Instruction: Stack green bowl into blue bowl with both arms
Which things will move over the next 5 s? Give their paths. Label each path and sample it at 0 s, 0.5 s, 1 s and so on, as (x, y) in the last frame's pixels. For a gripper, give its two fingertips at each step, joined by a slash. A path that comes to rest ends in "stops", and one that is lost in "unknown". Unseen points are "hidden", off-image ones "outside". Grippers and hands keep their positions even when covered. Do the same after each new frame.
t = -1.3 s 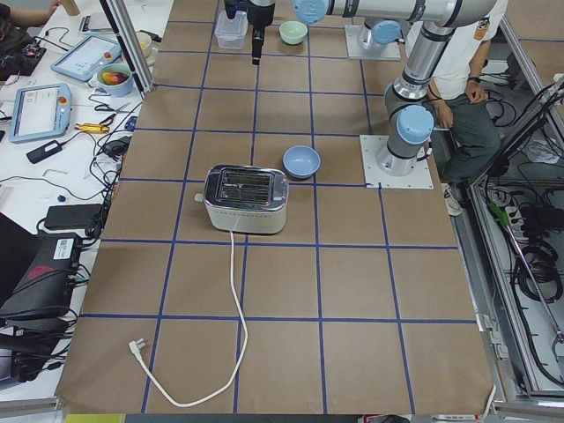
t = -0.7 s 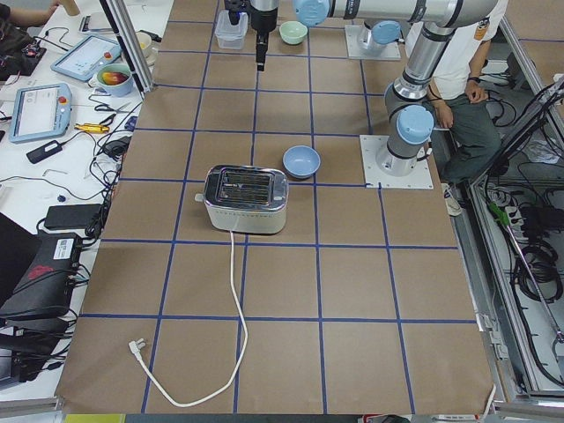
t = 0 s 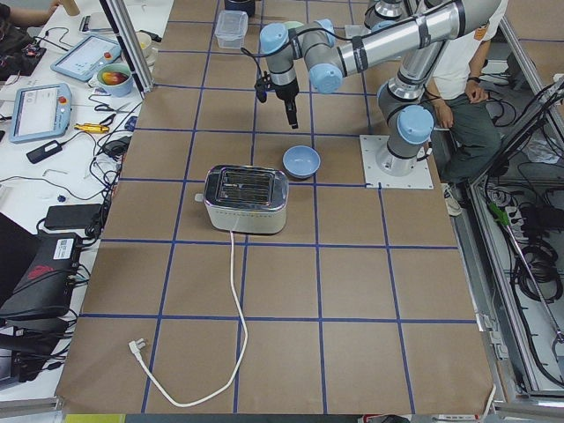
blue bowl: (301, 162) (301, 162) (298, 155) (285, 130) (272, 104) (264, 89) (261, 87) (258, 85) stops
left gripper: (294, 129)/(293, 123) (300, 147)/(299, 139) (300, 152)/(298, 143) (285, 124)/(284, 117) (271, 96)/(270, 91) (259, 81)/(259, 77) (252, 84)/(252, 79) (245, 87)/(245, 82) (246, 84)/(247, 79) (254, 76)/(254, 71) (262, 68)/(262, 64)

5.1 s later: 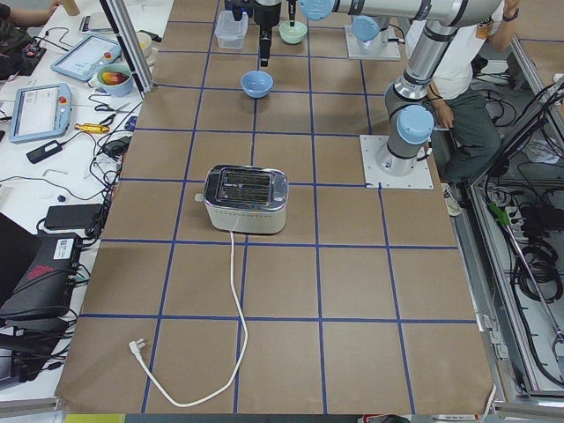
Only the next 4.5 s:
green bowl: (293, 33) (282, 26) (267, 26) (251, 44) (253, 57) (255, 70) (256, 79) stops
right gripper: (292, 27)/(292, 23) (281, 20)/(281, 16) (268, 20)/(268, 17) (252, 37)/(252, 33) (254, 49)/(254, 45) (255, 60)/(255, 56) (256, 69)/(256, 64) outside outside outside

